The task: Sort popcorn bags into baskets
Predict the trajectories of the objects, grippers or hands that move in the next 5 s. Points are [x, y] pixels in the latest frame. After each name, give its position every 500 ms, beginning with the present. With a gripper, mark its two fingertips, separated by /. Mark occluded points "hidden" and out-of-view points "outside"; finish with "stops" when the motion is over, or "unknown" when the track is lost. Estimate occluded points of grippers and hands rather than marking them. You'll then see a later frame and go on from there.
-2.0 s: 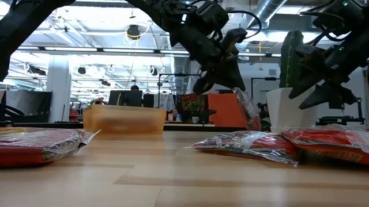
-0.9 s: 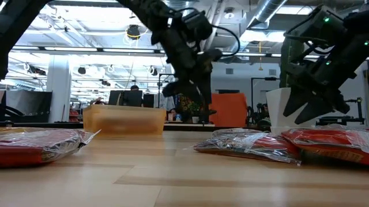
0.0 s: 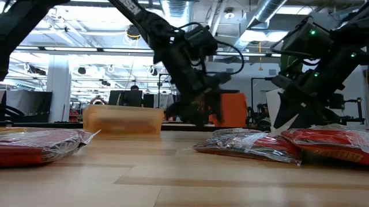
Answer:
red popcorn bag in clear wrapper: [241, 135] [241, 135] [245, 133] [251, 131] [236, 107] [162, 84] [127, 84] [123, 83] [118, 95] [115, 105] hidden
robot's left gripper: [207, 130]/[221, 123] [215, 139]/[230, 129] [227, 139]/[237, 130] [236, 131]/[236, 131] [229, 94]/[229, 94] [158, 72]/[158, 72] [125, 73]/[125, 73] [121, 73]/[121, 73] [115, 86]/[115, 86] [111, 99]/[111, 99] [116, 100]/[115, 100]
robot's right gripper: [274, 126]/[286, 133] [269, 131]/[281, 138] [256, 129]/[267, 137] [258, 116]/[267, 126] [273, 86]/[281, 99] [279, 85]/[286, 97] [280, 92]/[288, 103] stops

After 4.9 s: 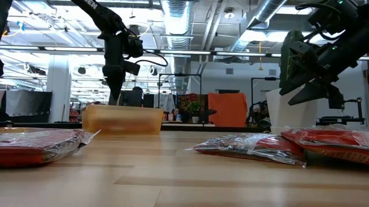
red popcorn bag in clear wrapper: hidden hidden hidden hidden [308, 128] [288, 129] [278, 130] [277, 130] [268, 131] [261, 132] [261, 126]
red popcorn bag in clear wrapper: [333, 144] [333, 144] [333, 144] [333, 144] [322, 143] [313, 142] [310, 142] stops
robot's left gripper: [117, 100]/[116, 100] [129, 92]/[132, 86] [188, 66]/[187, 57] [204, 90]/[207, 78] [210, 105]/[213, 93] [218, 114]/[222, 103] [233, 110]/[237, 96] [241, 125]/[247, 111] [240, 136]/[247, 121] [234, 146]/[243, 133] [233, 147]/[243, 134]
robot's right gripper: [280, 93]/[289, 103] [292, 101]/[300, 111] outside outside outside [260, 104]/[267, 114] [320, 93]/[323, 103] [347, 137]/[349, 140] [299, 138]/[301, 140] [290, 135]/[292, 137] [275, 138]/[277, 140]

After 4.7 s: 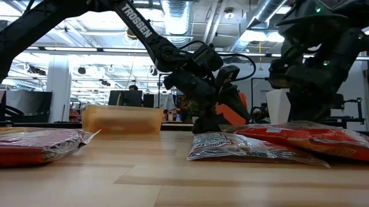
red popcorn bag in clear wrapper: [261, 132] [261, 122] [261, 113] [213, 103] [152, 93] [122, 101] [120, 108] hidden hidden hidden hidden
red popcorn bag in clear wrapper: [310, 142] [308, 142] [306, 141] [306, 141] [306, 141] [306, 141] [306, 141] [306, 141] [306, 141] [306, 141] [302, 141]
robot's left gripper: [233, 148]/[243, 135] [234, 145]/[241, 135] [245, 115]/[245, 115] [215, 59]/[215, 58] [137, 63]/[137, 63] [115, 95]/[115, 95] [110, 103]/[116, 98] [123, 81]/[129, 75] [152, 75]/[158, 59] [167, 125]/[189, 105] [182, 155]/[210, 128]
robot's right gripper: [285, 136]/[287, 137] [274, 136]/[276, 137] [302, 99]/[302, 104] [330, 95]/[331, 99] [329, 109]/[330, 112] [328, 107]/[329, 111] [326, 104]/[328, 108] [326, 104]/[327, 108] [334, 107]/[334, 110] [368, 137]/[364, 140] [352, 149]/[350, 151]

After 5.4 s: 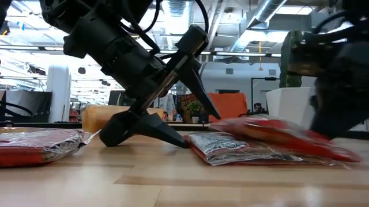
red popcorn bag with printed clear wrapper: [257, 149] [261, 149] [266, 149] [268, 149] [268, 149] [255, 146] [223, 139] [207, 117] [221, 109] [182, 95] [130, 80]
red popcorn bag in clear wrapper: [284, 137] [280, 135] [276, 133] [288, 134] [311, 138] [325, 140] stops
robot's left gripper: [192, 157]/[219, 129] [199, 150]/[221, 128] [203, 142]/[232, 108] [207, 137]/[235, 103] [207, 138]/[235, 104] [205, 140]/[234, 105] [198, 146]/[229, 113] [202, 142]/[226, 116] [222, 122]/[223, 121] [186, 51]/[187, 51] [127, 69]/[127, 69]
robot's right gripper: [308, 149]/[306, 150] [275, 141]/[274, 141] [302, 153]/[302, 152] [283, 102]/[282, 102] [342, 134]/[342, 134] [315, 127]/[314, 127] [281, 148]/[281, 148] [256, 119]/[256, 119] [299, 78]/[299, 78] [311, 92]/[311, 93] [292, 97]/[291, 97]

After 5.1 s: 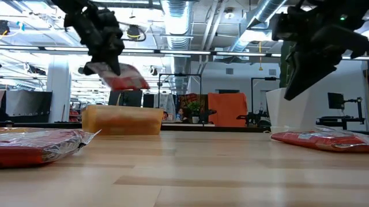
red popcorn bag with printed clear wrapper: [119, 76] [117, 86] [114, 95] hidden hidden hidden hidden hidden hidden hidden hidden
red popcorn bag in clear wrapper: [325, 140] [325, 140] [325, 140] [325, 140] [325, 140] [325, 140] [325, 140] [325, 140] [322, 140] [314, 139] [261, 136]
robot's left gripper: [121, 74]/[121, 74] [107, 95]/[107, 95] [106, 99]/[106, 99] [105, 101]/[106, 99] [105, 100]/[109, 101] [111, 100]/[113, 101] [119, 115]/[119, 115] [142, 79]/[144, 77] [185, 88]/[199, 70] [213, 136]/[233, 115] [223, 141]/[242, 117]
robot's right gripper: [290, 97]/[289, 97] [275, 97]/[275, 97] [274, 97]/[274, 97] [274, 97]/[274, 97] [275, 97]/[275, 97] [275, 97]/[275, 97] [275, 97]/[276, 98] [309, 118]/[310, 119] [366, 137]/[367, 137] outside [289, 130]/[290, 131]

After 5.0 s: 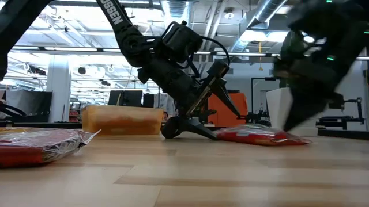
red popcorn bag in clear wrapper: [261, 136] [261, 135] [258, 135] [254, 135] [258, 136] [256, 136] [231, 133] [220, 127] [222, 106] [190, 76] [131, 74]
robot's left gripper: [223, 141]/[242, 117] [222, 141]/[241, 119] [221, 142]/[240, 120] [222, 140]/[239, 120] [226, 136]/[236, 124] [218, 145]/[237, 126] [212, 150]/[235, 130] [219, 144]/[232, 132] [232, 127]/[232, 127] [210, 57]/[210, 57] [133, 76]/[133, 76]
robot's right gripper: [289, 130]/[290, 131] [295, 122]/[296, 123] [283, 142]/[283, 142] [266, 130]/[266, 131] [256, 122]/[256, 122] [292, 140]/[291, 140] [262, 137]/[262, 137] [254, 132]/[254, 132] [271, 88]/[271, 88] [283, 73]/[283, 74] [282, 83]/[282, 83]

